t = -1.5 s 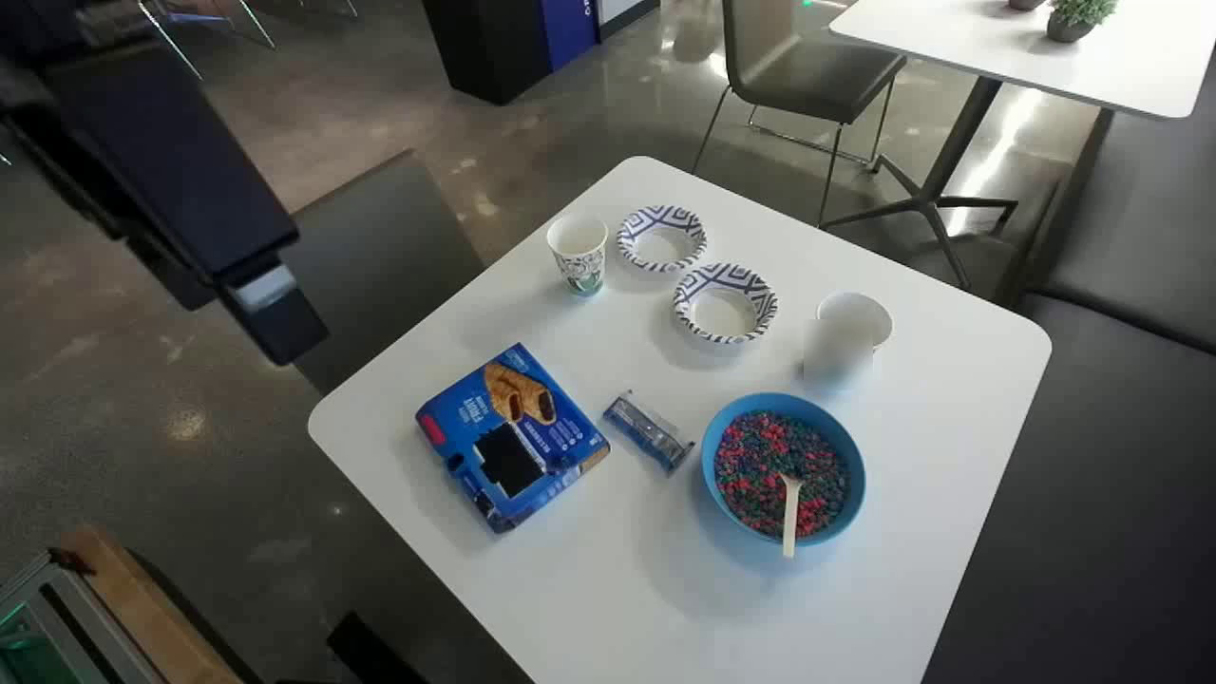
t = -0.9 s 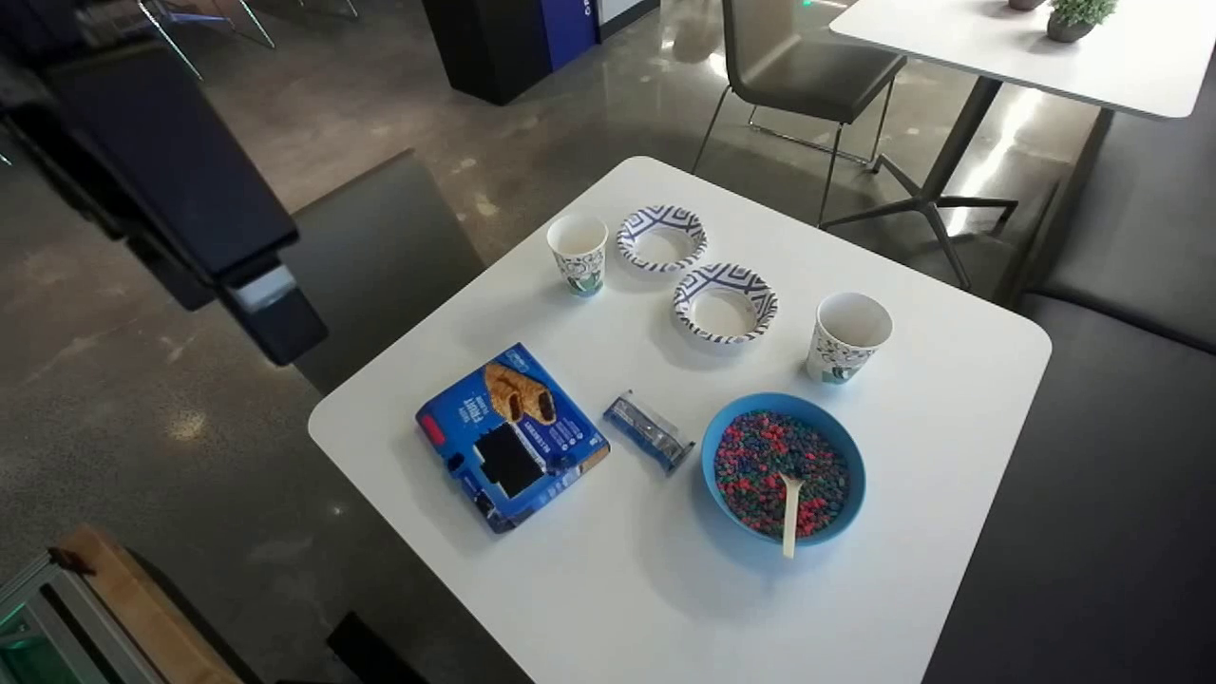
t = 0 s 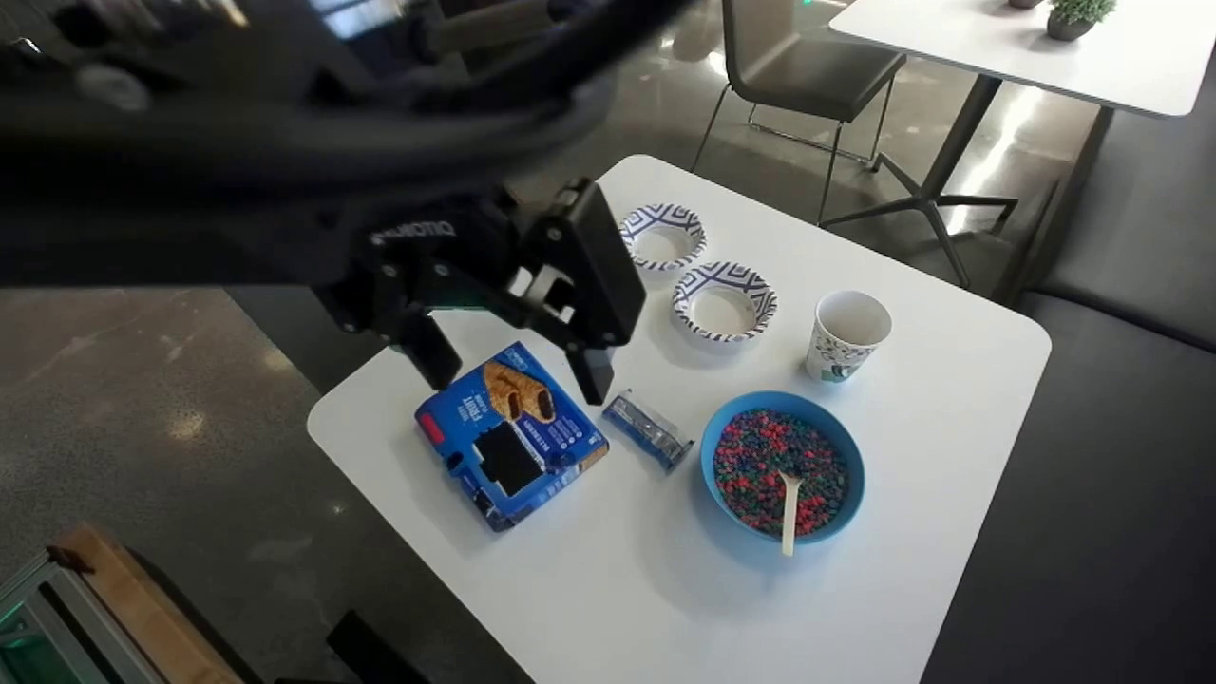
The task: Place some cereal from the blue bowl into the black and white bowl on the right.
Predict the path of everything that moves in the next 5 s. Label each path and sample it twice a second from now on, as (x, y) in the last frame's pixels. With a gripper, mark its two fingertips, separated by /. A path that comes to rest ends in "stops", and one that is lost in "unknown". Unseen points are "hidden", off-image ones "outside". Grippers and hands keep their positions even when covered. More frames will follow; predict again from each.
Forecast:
gripper: (603, 393)/(461, 384) (625, 363)/(501, 368) (668, 415)/(541, 407) (706, 404)/(588, 389) (721, 423)/(606, 409) (772, 427)/(671, 422) (841, 426)/(746, 433) (848, 466)/(757, 467) (862, 493)/(771, 493) (844, 509)/(767, 508) (820, 504)/(775, 504)

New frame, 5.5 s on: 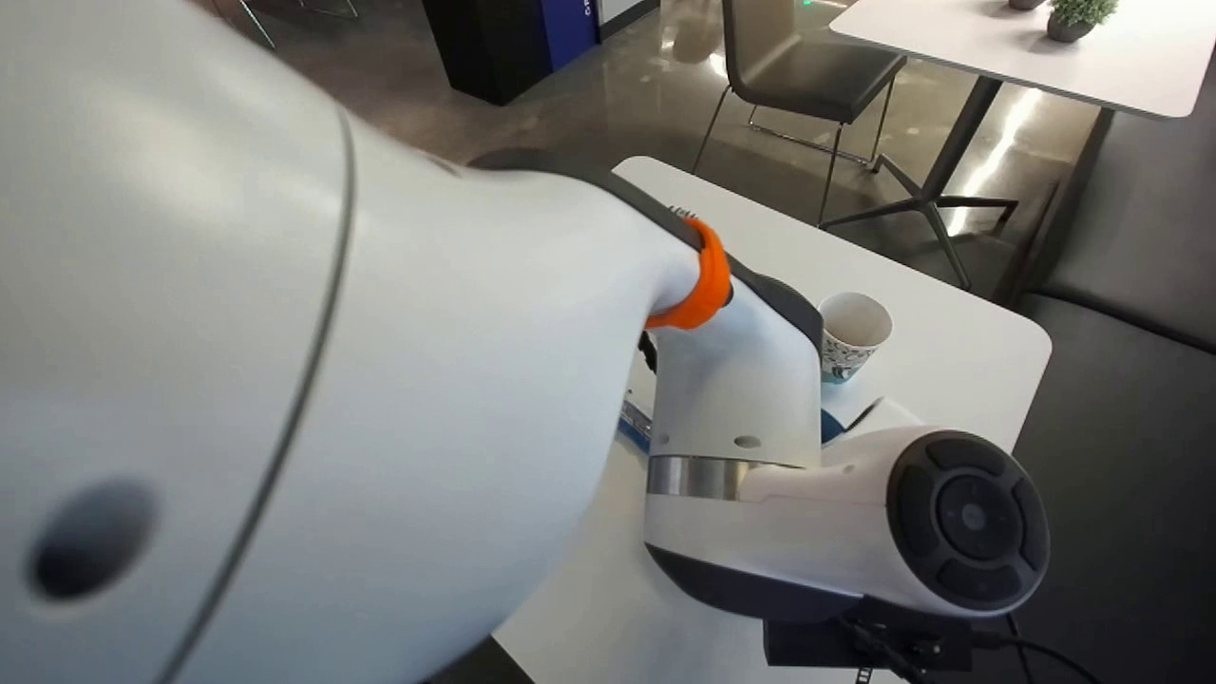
gripper: (805, 515)/(768, 515) (792, 506)/(780, 506) (817, 525)/(804, 526) (805, 505)/(793, 508) (788, 457)/(777, 462) (761, 393)/(749, 398) (735, 337)/(725, 341) (724, 326)/(714, 330) (727, 326)/(717, 329) (734, 317)/(724, 321) (733, 331)/(724, 334)

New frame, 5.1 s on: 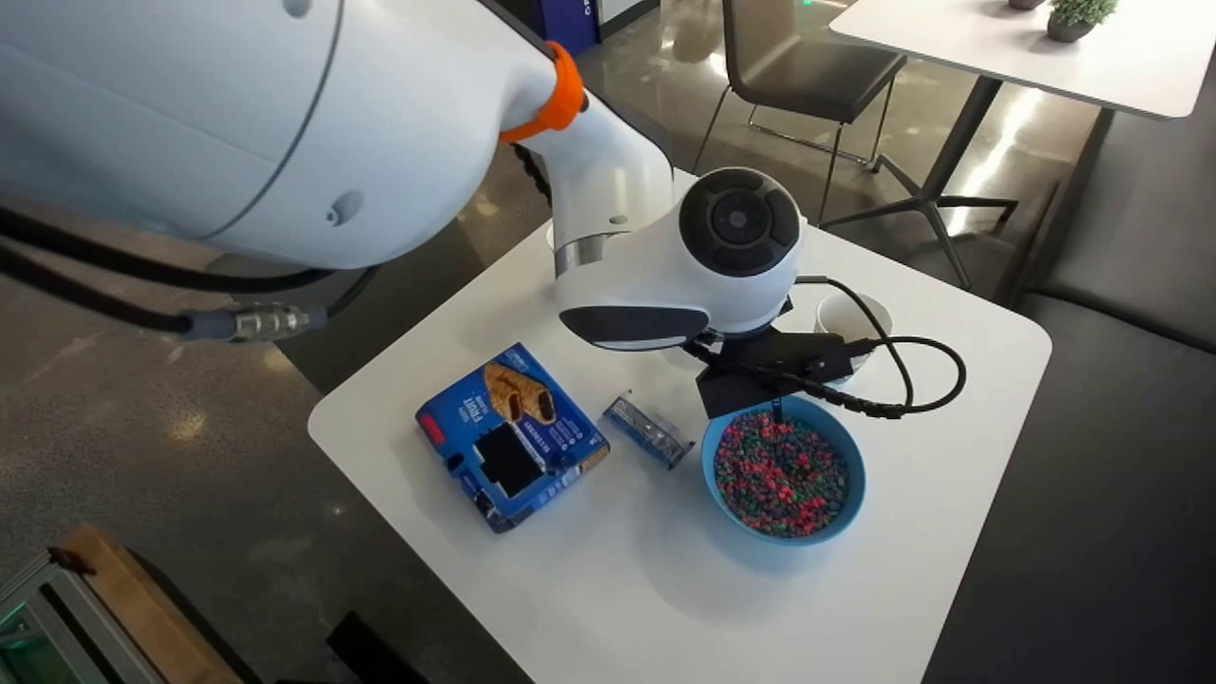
white plastic spoon: hidden hidden hidden hidden (737, 307) (735, 297) (732, 291) (729, 286) (745, 283) (769, 284) hidden
gripper: (735, 333)/(726, 336) (748, 322)/(740, 326) (760, 323)/(752, 328) (754, 317)/(746, 323) (750, 307)/(744, 314) (753, 299)/(748, 307) (726, 283)/(723, 292) (723, 282)/(720, 292) (772, 287)/(767, 298) (785, 297)/(777, 307) (782, 314)/(772, 323)

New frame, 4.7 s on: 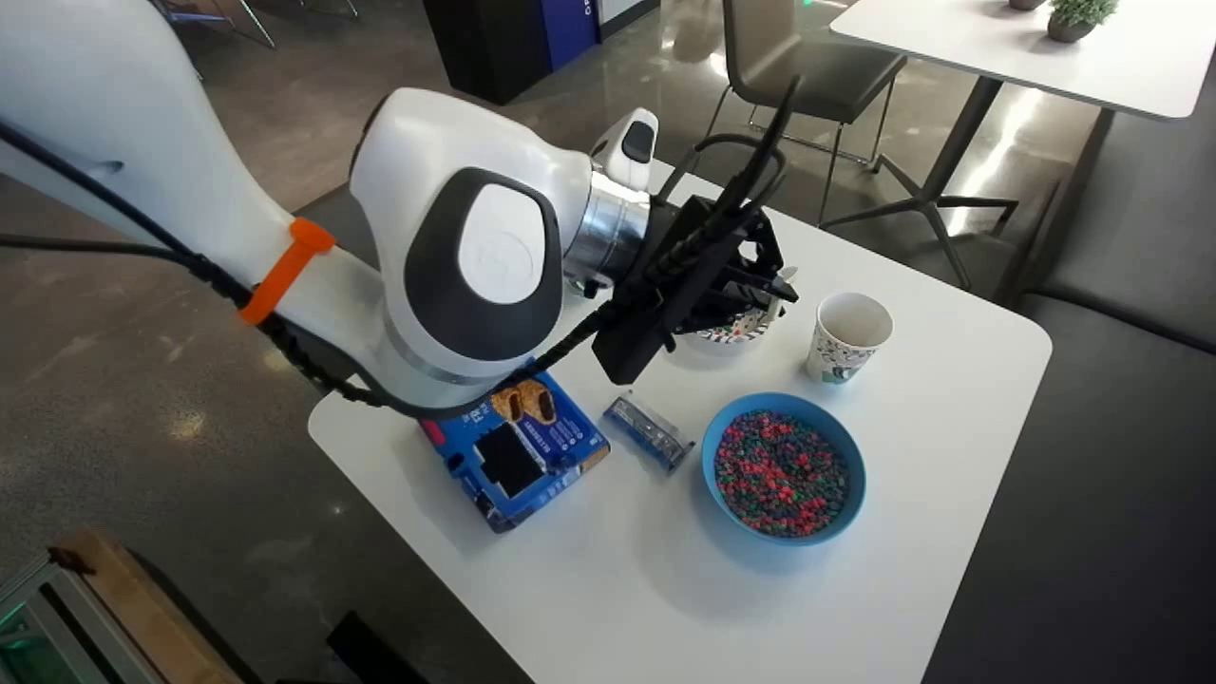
white plastic spoon: (775, 285) hidden hidden (707, 361) (717, 437) (793, 472) (799, 475) (793, 481) hidden hidden hidden
gripper: (786, 299)/(777, 309) (788, 319)/(777, 328) (779, 321)/(768, 330) (712, 397)/(701, 402) (708, 462)/(695, 463) (804, 494)/(789, 493) (806, 491)/(792, 491) (801, 504)/(788, 505) (798, 526)/(786, 527) (789, 506)/(778, 508) (783, 490)/(772, 493)

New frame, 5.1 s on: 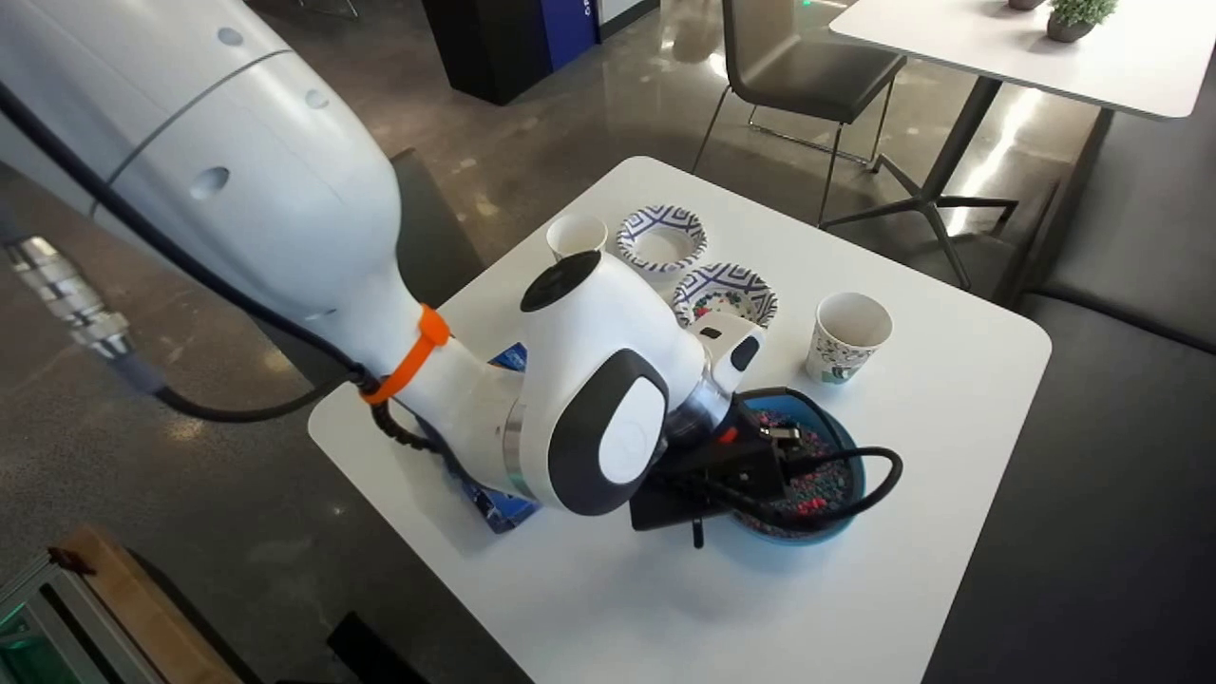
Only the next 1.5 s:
gripper: (781, 488)/(770, 491) (797, 484)/(754, 494) (787, 476)/(706, 492) (726, 483)/(642, 481)

